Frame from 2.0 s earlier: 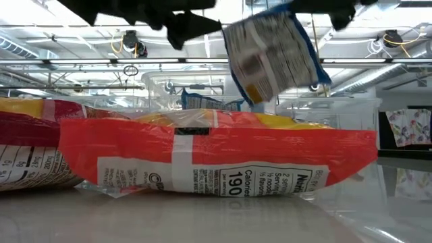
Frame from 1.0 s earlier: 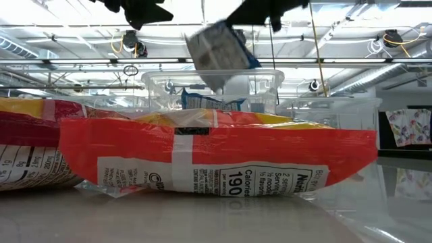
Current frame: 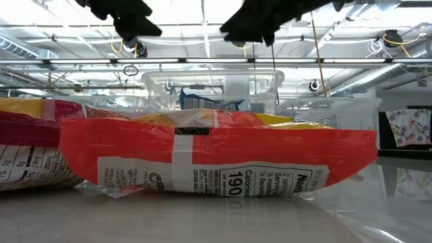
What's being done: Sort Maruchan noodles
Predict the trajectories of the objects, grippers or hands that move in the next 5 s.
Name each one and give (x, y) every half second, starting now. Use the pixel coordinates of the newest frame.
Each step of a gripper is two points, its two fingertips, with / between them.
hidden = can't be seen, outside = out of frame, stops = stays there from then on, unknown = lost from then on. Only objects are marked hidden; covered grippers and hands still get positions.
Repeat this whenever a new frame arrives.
orange and yellow noodle packet: (215, 154) (215, 154) (215, 154) (215, 154) (215, 154) (215, 154) (215, 154) (217, 155) (230, 151) (233, 147) (231, 146)
red noodle packet: hidden hidden hidden hidden hidden hidden hidden hidden hidden (152, 59) (151, 15)
maroon noodle packet: (24, 144) (24, 144) (24, 144) (24, 144) (24, 144) (24, 144) (24, 144) (23, 145) (17, 143) (13, 142) (13, 142)
robot's left gripper: (161, 34)/(150, 16) (147, 70)/(139, 52) (130, 63)/(121, 45) (116, 97)/(101, 89) (127, 108)/(114, 106) (145, 101)/(132, 93) (144, 149)/(133, 154) (146, 162)/(143, 165) (154, 138)/(154, 138) (143, 9)/(143, 9) outside
robot's right gripper: (219, 29)/(224, 37) (227, 1)/(231, 11) outside outside outside outside outside outside outside outside outside

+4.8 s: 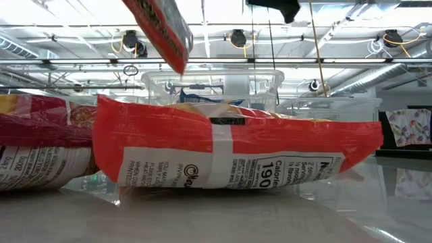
red noodle packet: (157, 12) (143, 19) (135, 22) (143, 16) (160, 6) (170, 8) (179, 10) (180, 2) (183, 6) (183, 9) (183, 11)
robot's right gripper: outside outside/(198, 9) outside/(155, 18) outside/(149, 19) outside/(154, 16) (167, 21)/(163, 34) (187, 19)/(186, 26) outside/(183, 6) (187, 5)/(186, 13) (188, 8)/(188, 15) (188, 13)/(189, 20)

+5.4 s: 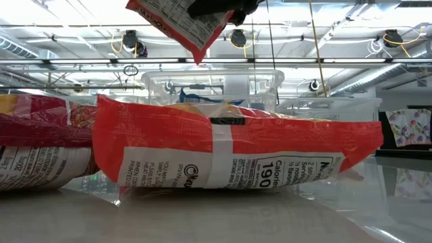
red noodle packet: (184, 11) (185, 24) (173, 30) (153, 39) (138, 67) (123, 96) (115, 116) (112, 129) (109, 140) stops
robot's left gripper: outside outside (171, 0)/outside (143, 20)/(145, 25) (124, 58)/(126, 64) (122, 84)/(123, 89) (129, 95)/(130, 103) (127, 87)/(132, 92) (116, 44)/(121, 42) (109, 39)/(107, 28) (113, 14)/outside
robot's right gripper: (188, 13)/(191, 20) (200, 8)/(203, 19) outside/(226, 12) (252, 2)/(254, 10) (255, 0)/(259, 7) (253, 6)/(258, 11) (253, 6)/(258, 11) outside/(256, 6) outside/(255, 5) outside/(254, 11) outside

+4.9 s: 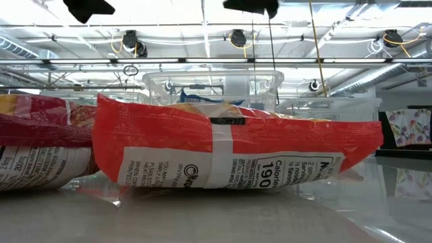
maroon noodle packet: (13, 142) (13, 142) (13, 142) (13, 142) (13, 142) (13, 155) (26, 151) (34, 151) (43, 151) (47, 151) (47, 151)
robot's left gripper: (115, 12)/outside (107, 18)/outside (99, 12)/outside outside (33, 3)/outside outside outside outside (8, 30)/outside (33, 70)/outside (34, 71)/outside
robot's right gripper: outside/(223, 3) outside outside/(161, 24) (39, 16)/(100, 65) (16, 46)/(80, 77) outside/(50, 117) (28, 114)/(46, 115) (65, 100)/(66, 100) (110, 110)/(110, 110) (110, 94)/(114, 95) (122, 128)/(140, 131)

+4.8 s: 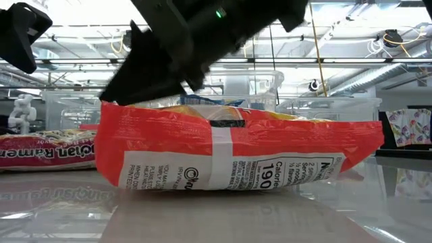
orange and yellow noodle packet: (232, 147) (232, 147) (232, 136) (232, 145) (232, 148) stops
maroon noodle packet: (47, 151) (47, 151) (47, 151) (44, 151) (51, 150) (66, 144) (90, 116) (109, 97) (115, 97) (121, 101) (124, 70)
robot's left gripper: (34, 71)/outside (48, 75)/(5, 69) (68, 80)/(37, 76) (67, 81)/(38, 75) (65, 81)/(38, 74) (67, 68)/(35, 54) (82, 59)/(60, 48) (99, 60)/(87, 50) (120, 90)/(117, 91) (131, 95)/(131, 101) (134, 68)/(132, 70)
robot's right gripper: (107, 101)/(123, 104) (126, 133)/(144, 139) (118, 156)/(135, 160) (126, 160)/(128, 160) (113, 145)/(124, 152) (117, 136)/(118, 137) (125, 65)/(125, 65) (131, 55)/(131, 55) (134, 57)/(134, 57) (133, 59)/(133, 59) (153, 27)/(156, 31)

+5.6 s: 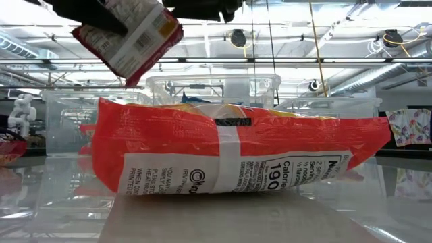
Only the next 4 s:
maroon noodle packet: (128, 34) (145, 36) (160, 35) (168, 32) (179, 31) (209, 44) (238, 56) (257, 65) (257, 65)
robot's left gripper: (132, 33)/(127, 33) (148, 35)/(143, 36) (161, 33)/(157, 34) (165, 39)/(161, 40) (162, 30)/(157, 27) (161, 55)/(161, 60) (173, 81)/(176, 89) (175, 93)/(173, 100) (174, 91)/(172, 97)
robot's right gripper: (164, 2)/(173, 13) (159, 10)/(167, 19) (159, 23)/(166, 30) (166, 38)/(170, 40) (182, 16)/(185, 19) (218, 34)/(223, 31) (250, 54)/(255, 48) stops

